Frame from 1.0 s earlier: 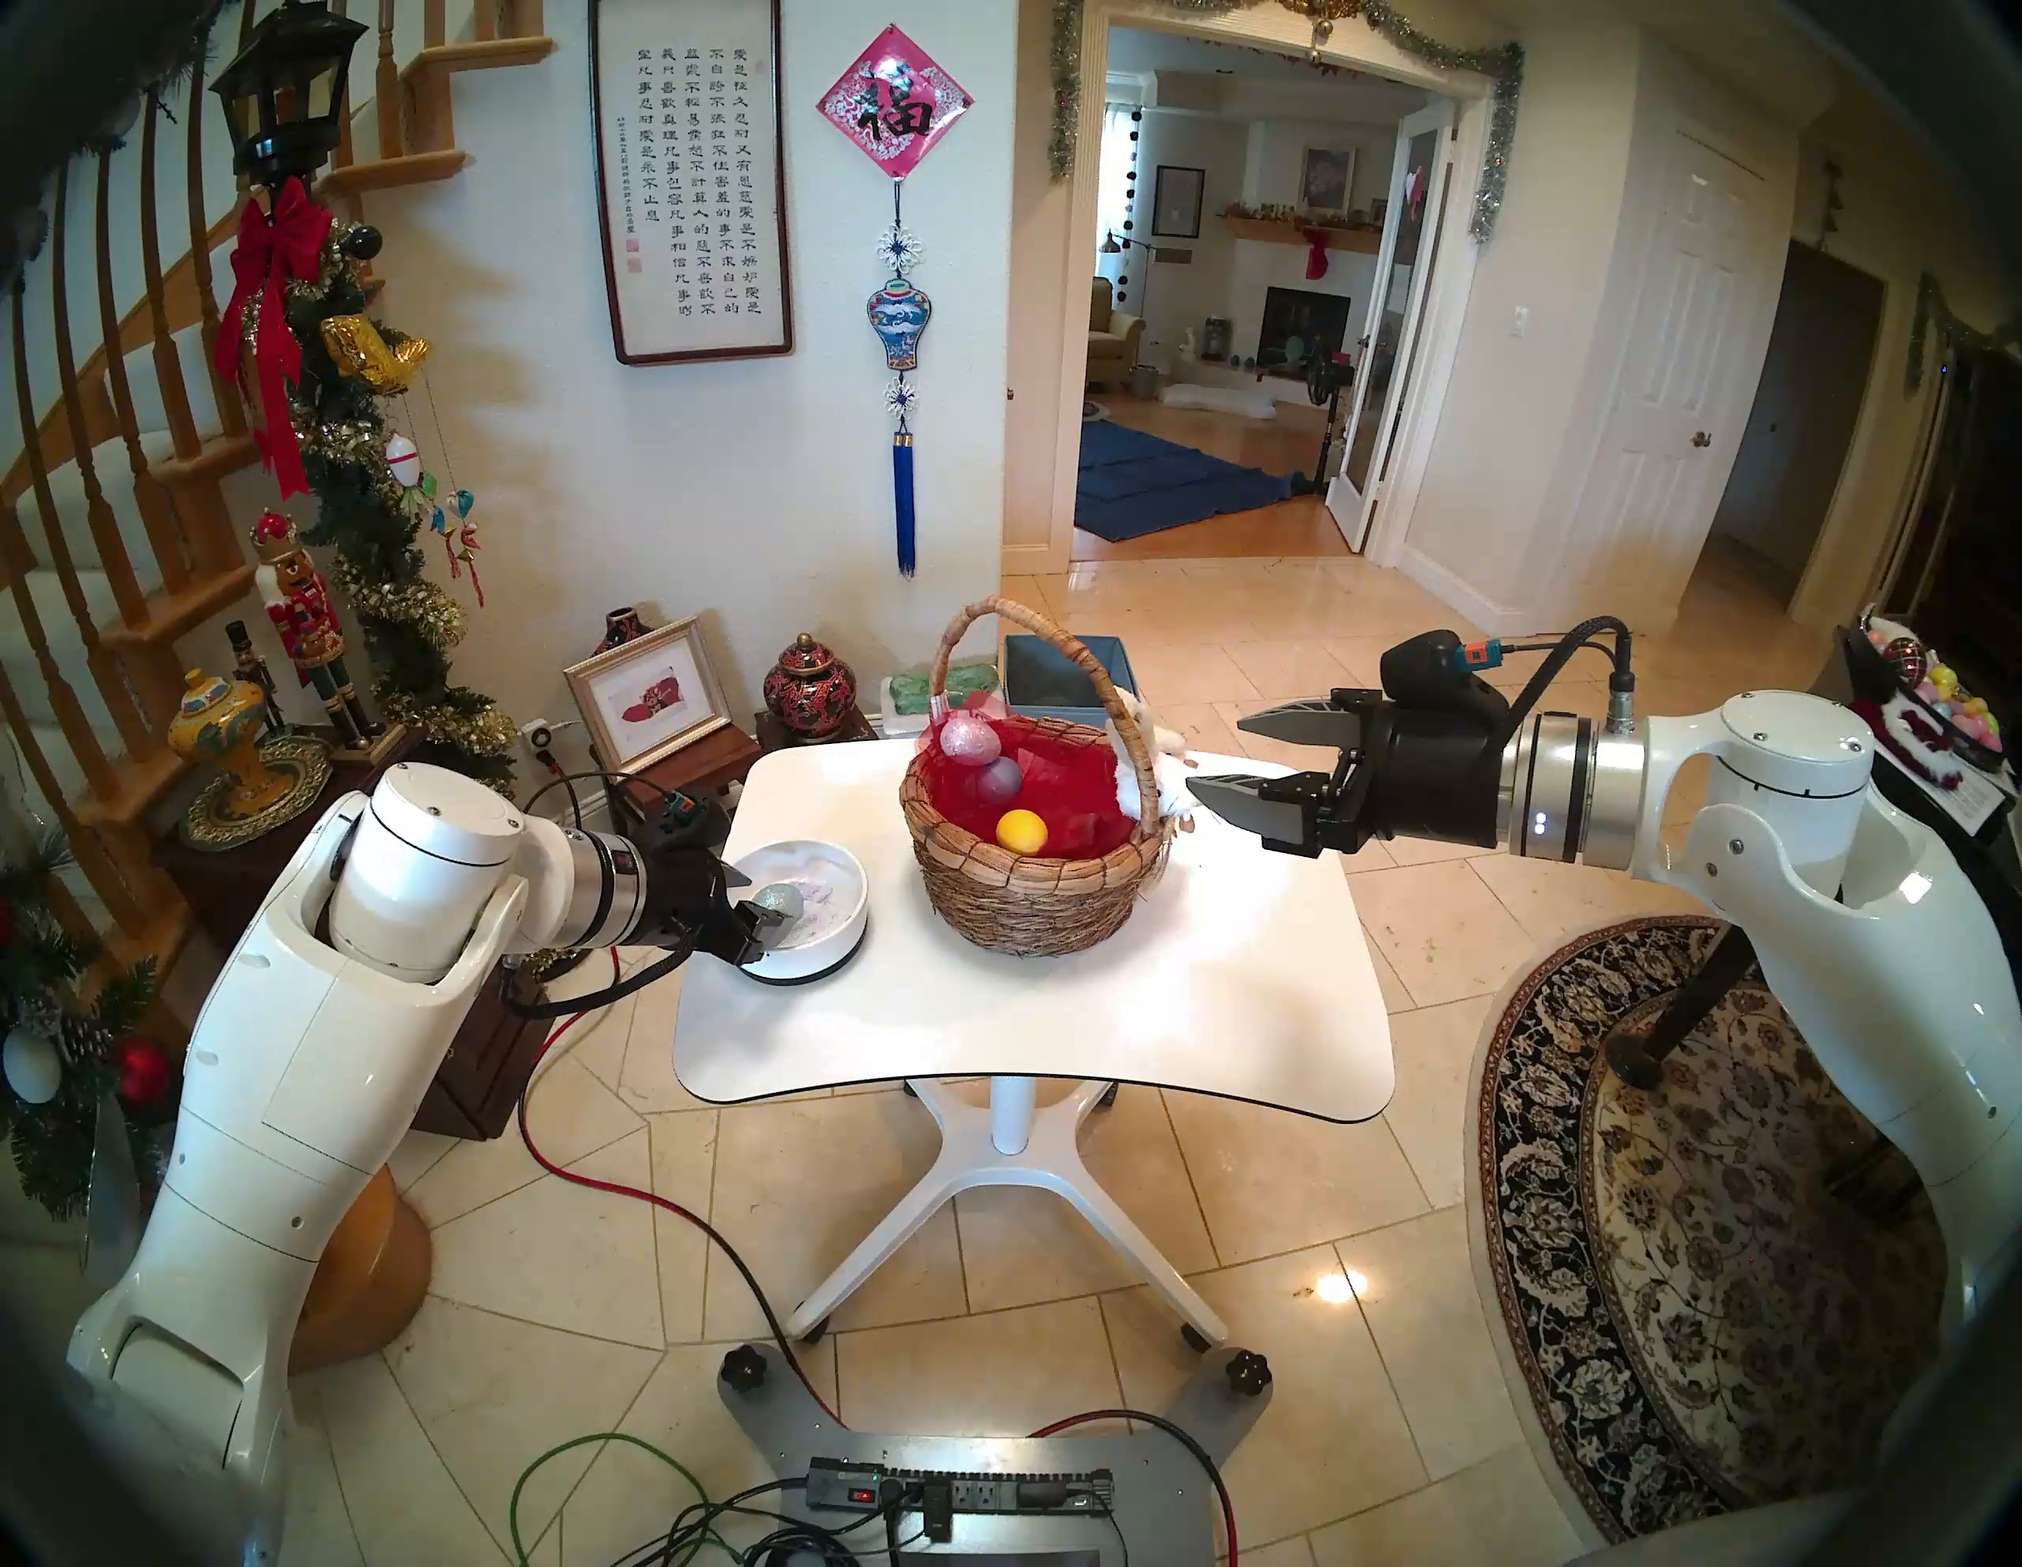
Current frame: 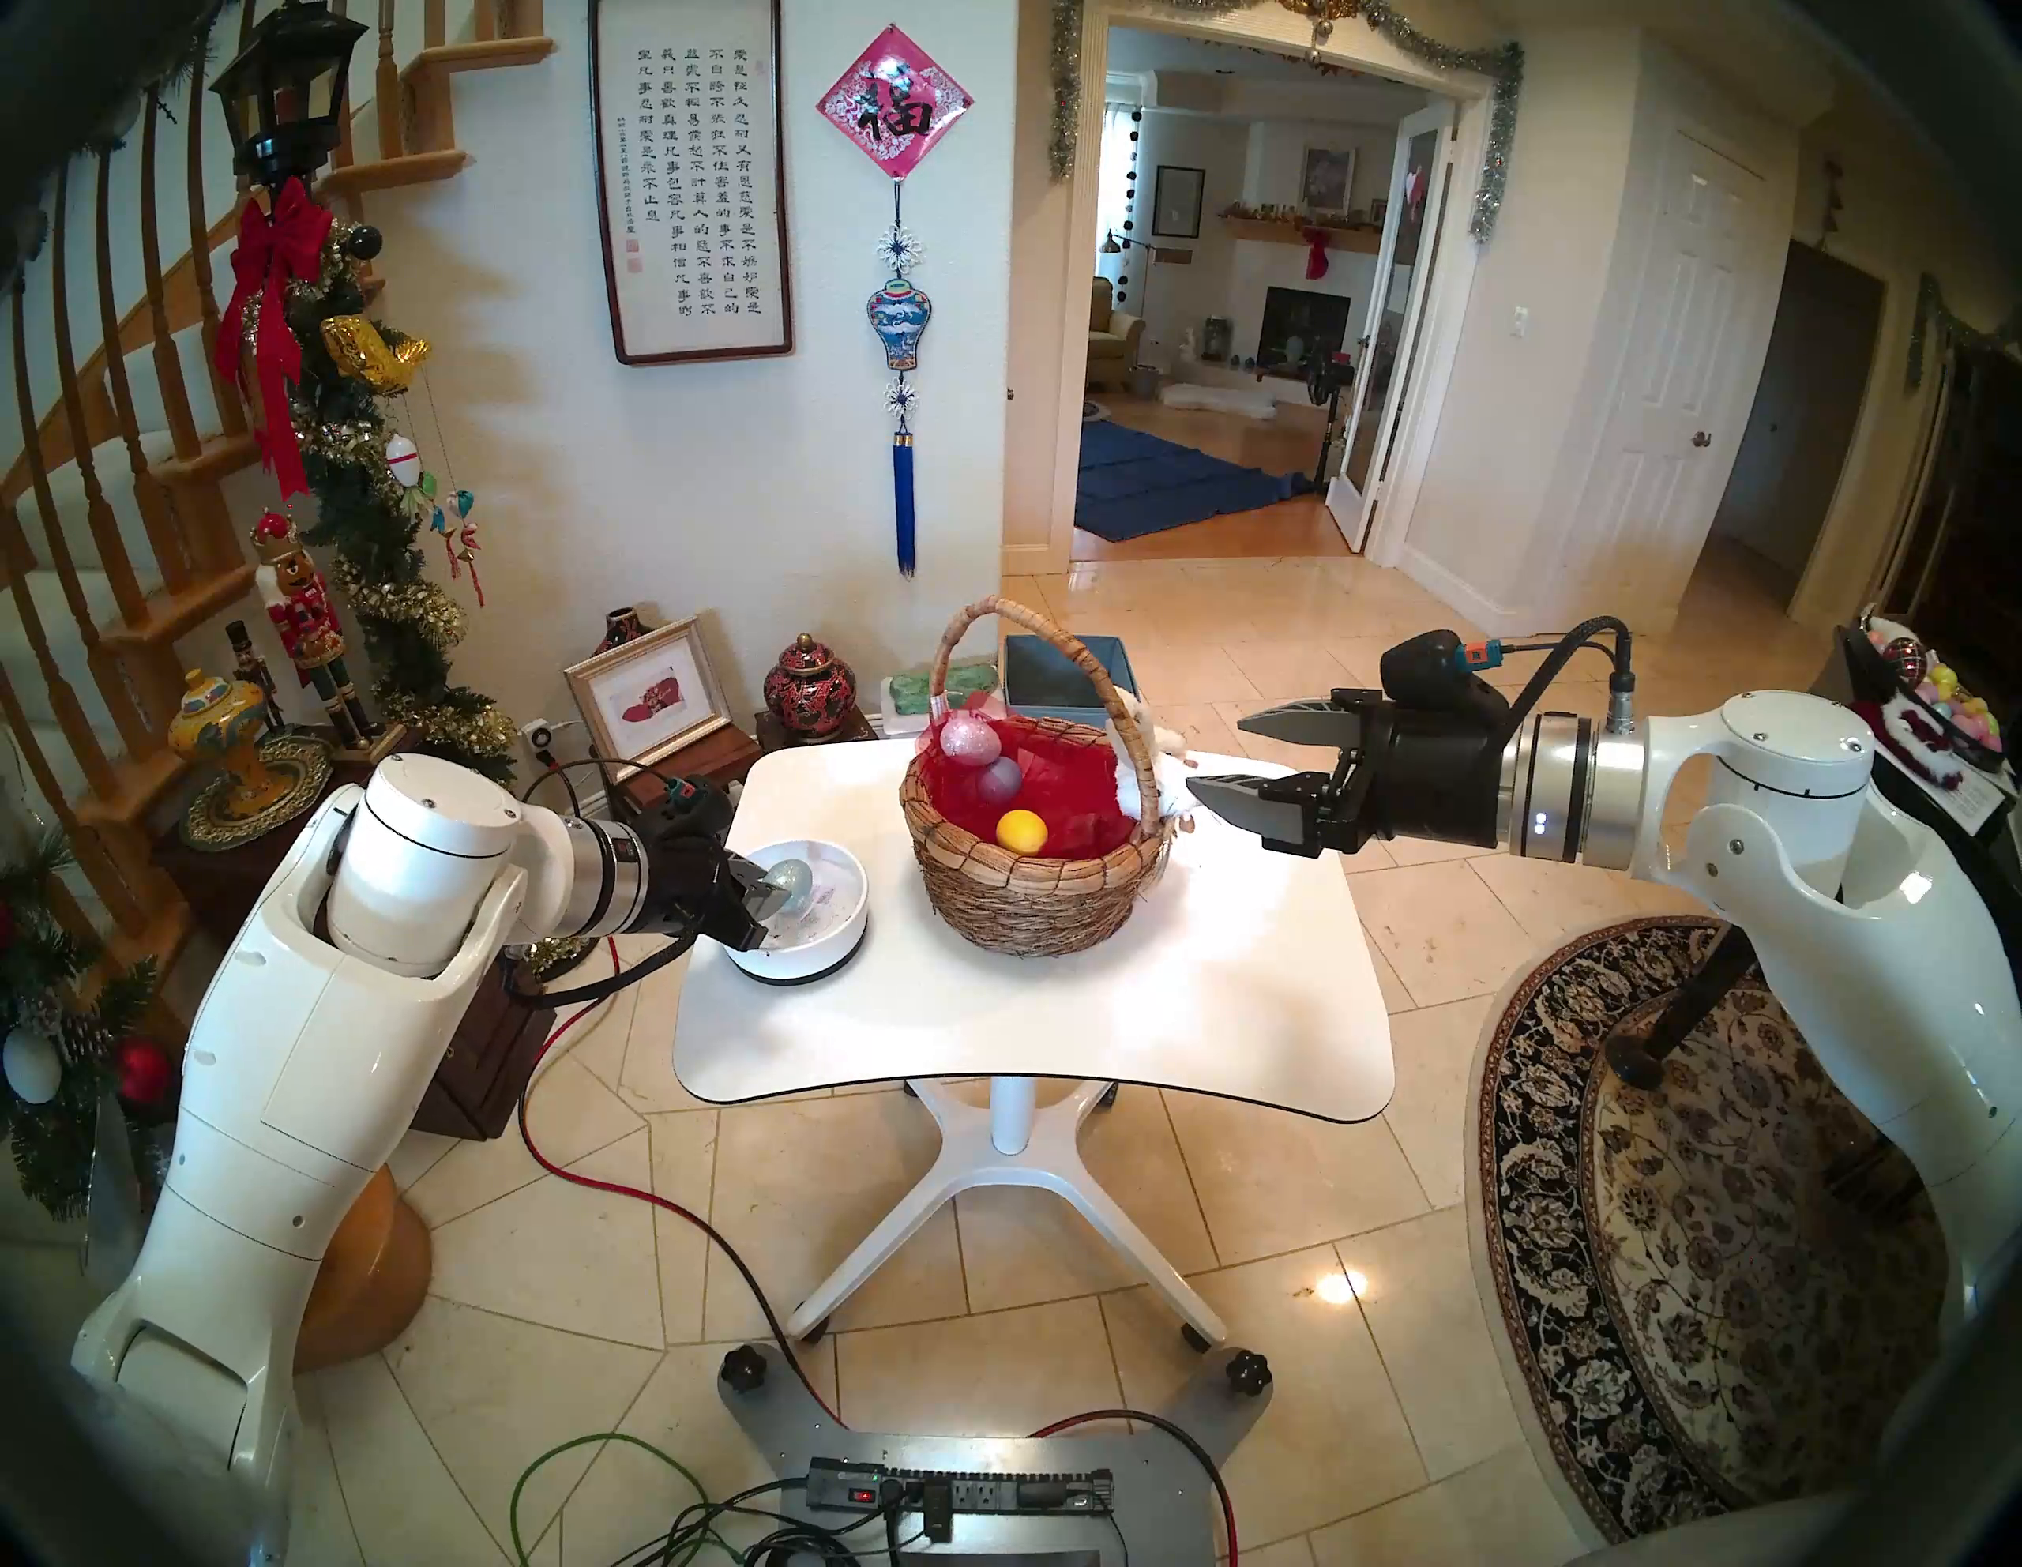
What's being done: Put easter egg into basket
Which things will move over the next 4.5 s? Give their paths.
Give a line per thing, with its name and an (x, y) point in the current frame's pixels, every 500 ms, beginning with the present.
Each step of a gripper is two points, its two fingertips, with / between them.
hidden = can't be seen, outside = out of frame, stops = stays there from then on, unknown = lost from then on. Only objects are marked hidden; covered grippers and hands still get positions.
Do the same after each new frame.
pale green easter egg: (790, 885) (846, 814) (902, 744) (964, 745) (1027, 765) (1038, 783) stops
robot's left gripper: (733, 873)/(758, 895) (734, 829)/(760, 850) (805, 736)/(832, 761) (928, 709)/(955, 735) (968, 748)/(993, 772) (956, 737)/(992, 774) (907, 712)/(963, 771) (810, 737)/(861, 797) (772, 785)/(824, 845) (754, 816)/(817, 872)

